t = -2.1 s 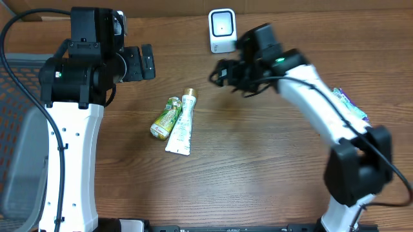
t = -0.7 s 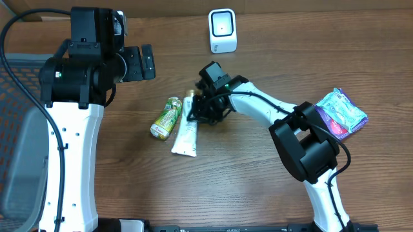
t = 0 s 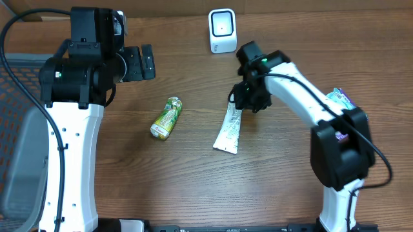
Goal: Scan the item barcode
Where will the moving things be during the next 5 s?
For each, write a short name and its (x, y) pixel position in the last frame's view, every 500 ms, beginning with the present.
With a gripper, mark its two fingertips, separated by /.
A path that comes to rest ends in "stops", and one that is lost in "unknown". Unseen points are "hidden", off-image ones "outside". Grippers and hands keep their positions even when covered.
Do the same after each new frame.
white tube with gold cap: (230, 122) (230, 122) (230, 122) (231, 117) (235, 105) (241, 84) (252, 70) (251, 48) (247, 23) (240, 9) (239, 14)
right gripper: (234, 101)/(237, 110) (240, 101)/(239, 111) (241, 103)/(235, 114) (237, 105)/(230, 114) (240, 98)/(236, 104) (243, 81)/(241, 86) (252, 69)/(251, 73) (248, 47)/(250, 50) (240, 23)/(245, 24) (232, 11)/(240, 11) (231, 16)/(239, 16)

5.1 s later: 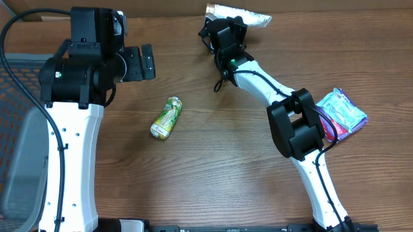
white tube with gold cap: (239, 15) (247, 31) (288, 55) (312, 86) (328, 105) (335, 106) stops
green snack pouch: (166, 119) (166, 119) (166, 119) (166, 119) (166, 119) (166, 119) (166, 119) (166, 119) (168, 119) (203, 123) (224, 127)
purple packet: (338, 117) (338, 117) (338, 117) (344, 121) (350, 125) (355, 128) stops
light teal packet: (341, 110) (341, 110) (341, 110) (350, 116) (357, 121) (361, 124) stops
right gripper: (231, 17)/(239, 17) (237, 26)/(245, 28) (283, 50)/(291, 54) (310, 80)/(317, 85) (316, 92)/(323, 99) (292, 76)/(300, 86) (220, 81)/(233, 94) (174, 98)/(179, 110) (176, 106)/(174, 116) (211, 110)/(208, 117) (231, 114)/(229, 125)

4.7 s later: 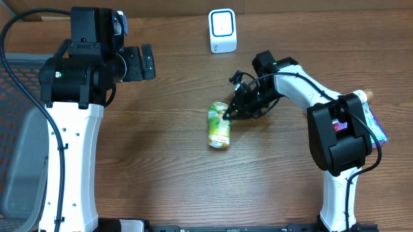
green snack pouch: (219, 124) (227, 129) (227, 129) (227, 129) (228, 129) (229, 128) (224, 119) (225, 93) (234, 55) (235, 35) (236, 22)
right gripper: (226, 111)/(223, 118) (235, 116)/(232, 130) (226, 123)/(238, 132) (217, 131)/(244, 135) (220, 137)/(245, 139) (226, 138)/(243, 138) (225, 125)/(230, 129) (228, 99)/(225, 104) (234, 64)/(231, 68) (234, 44)/(233, 47) (234, 28)/(238, 31)

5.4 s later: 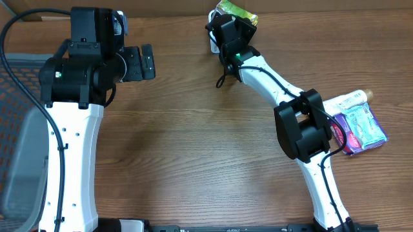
green snack pouch: (236, 13) hidden hidden (248, 14) (290, 56) (324, 88) (327, 90) stops
right gripper: (234, 16)/(241, 17) (233, 17)/(241, 19) (233, 18)/(240, 20) (244, 17)/(251, 21) (285, 57)/(292, 63) (318, 86)/(328, 96) (342, 81)/(357, 96) (361, 80)/(378, 96) (355, 89)/(381, 102) (350, 98)/(384, 108) (334, 116)/(364, 125)

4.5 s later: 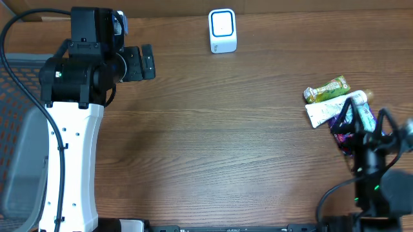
left gripper: (67, 40)/(146, 45) (67, 40)/(146, 45) (67, 40)/(146, 45) (67, 40)/(146, 45) (69, 38)/(148, 43) (77, 41)/(152, 48) (113, 90)/(164, 99) (124, 113)/(167, 123) (128, 130)/(168, 140) stops
right gripper: (350, 98)/(384, 108) (334, 116)/(364, 125) (328, 122)/(360, 131) stops

